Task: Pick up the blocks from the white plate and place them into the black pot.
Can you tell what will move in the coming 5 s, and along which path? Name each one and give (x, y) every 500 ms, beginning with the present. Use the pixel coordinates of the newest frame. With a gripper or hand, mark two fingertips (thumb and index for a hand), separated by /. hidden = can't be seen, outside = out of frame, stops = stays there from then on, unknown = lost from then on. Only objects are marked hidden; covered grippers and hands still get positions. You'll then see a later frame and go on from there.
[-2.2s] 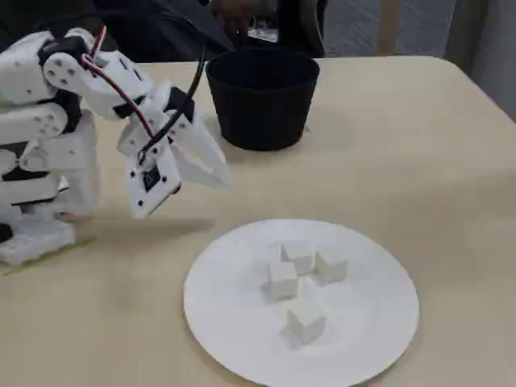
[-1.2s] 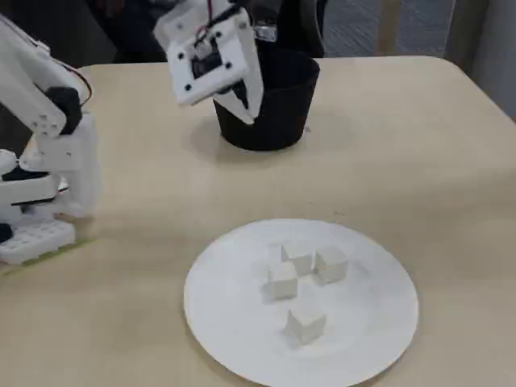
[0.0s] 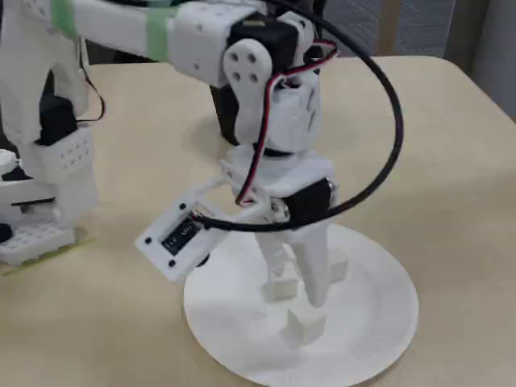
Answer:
white block: (306, 322) (306, 322) (306, 322) (324, 295) (394, 186) hidden hidden hidden hidden hidden hidden
human hand on the left: outside outside outside outside outside outside (129, 2)/(117, 10) (139, 5)/(124, 13) (141, 4)/(126, 12) outside outside
human hand on the right: outside (210, 16)/(225, 28) (206, 16)/(219, 35) (204, 20)/(218, 39) (210, 27)/(223, 44) outside outside outside outside outside outside
gripper: (279, 277)/(306, 300) (287, 295)/(329, 331) (308, 315)/(336, 339) (313, 318)/(328, 330) (397, 146)/(418, 140) (273, 2)/outside (254, 54)/(262, 43) (264, 52)/(266, 49) (256, 174)/(256, 174) (260, 239)/(260, 239) (250, 260)/(298, 259)

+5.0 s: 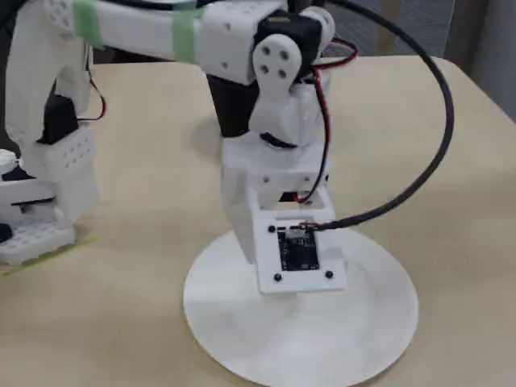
white block: (282, 281) hidden hidden hidden hidden (298, 43) (259, 75) (264, 97) hidden hidden hidden
human hand on the right: outside outside (208, 11)/(224, 26) (206, 13)/(222, 29) (204, 15)/(219, 32) (203, 16)/(218, 34) outside outside (208, 17)/(223, 33) (212, 21)/(228, 39) (210, 18)/(225, 34)
gripper: (250, 260)/(298, 259) (231, 270)/(288, 272) (229, 265)/(284, 267) (238, 277)/(256, 279) (318, 211)/(339, 206) (285, 22)/(296, 10) (254, 76)/(262, 67) (259, 75)/(278, 52) (285, 138)/(285, 138) (282, 208)/(282, 208) (296, 247)/(337, 240)

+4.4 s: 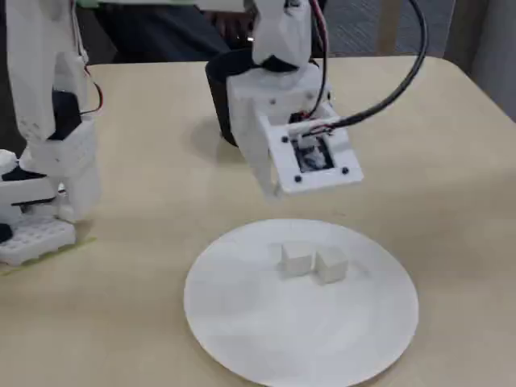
white block: (331, 264) (331, 264) (331, 264) (330, 264) (337, 254) (342, 144) (312, 15) (279, 49) hidden hidden hidden
white block: (297, 258) (297, 258) (297, 258) (291, 258) (274, 258) stops
human hand on the left: outside outside outside outside outside outside (132, 5)/(117, 11) (133, 5)/(118, 12) (124, 4)/(111, 11) (108, 2)/(96, 7) (97, 2)/(85, 8)
human hand on the right: (212, 22)/(228, 40) (210, 18)/(226, 35) (209, 15)/(224, 31) (207, 13)/(222, 27) (207, 15)/(221, 29) outside (211, 18)/(225, 37) outside outside (196, 16)/(210, 30) outside
gripper: (273, 197)/(273, 197) (299, 240)/(327, 235) (296, 260)/(347, 252) (306, 270)/(350, 262) (322, 268)/(340, 265) (370, 149)/(392, 142) outside (263, 61)/(272, 51) (271, 59)/(296, 29) (299, 99)/(299, 99) (268, 167)/(268, 167)

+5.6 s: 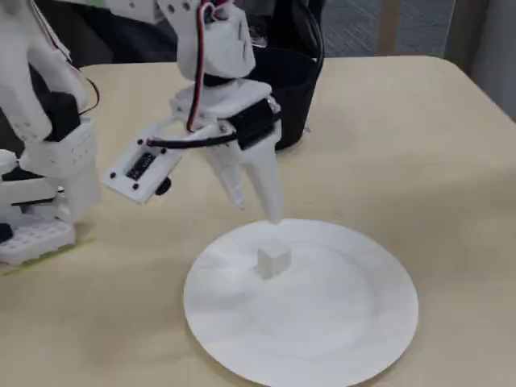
white block: (274, 258) (274, 258) (274, 258) (275, 259) (293, 256) (370, 164) (356, 35) hidden hidden hidden hidden
human hand on the left: outside outside outside outside outside (106, 2)/(93, 8) (106, 2)/(93, 9) (115, 3)/(101, 9) (123, 3)/(108, 9) outside outside
gripper: (246, 211)/(274, 224) (235, 235)/(279, 257) (252, 246)/(302, 266) (263, 256)/(302, 272) (282, 257)/(298, 262) (378, 198)/(396, 192) (376, 34)/(388, 16) outside (245, 25)/(251, 10) (263, 36)/outside (316, 65)/(316, 65)

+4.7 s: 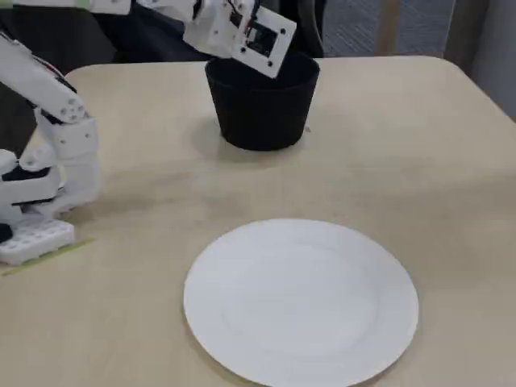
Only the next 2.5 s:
human hand on the right: outside outside (225, 40)/(247, 44) (218, 42)/(240, 45) (212, 41)/(233, 45) (209, 34)/(227, 46)
gripper: (277, 42)/(278, 40) (308, 87)/(308, 87) (254, 135)/(254, 135) (233, 164)/(233, 164) (229, 173)/(229, 173) (229, 173)/(229, 173)

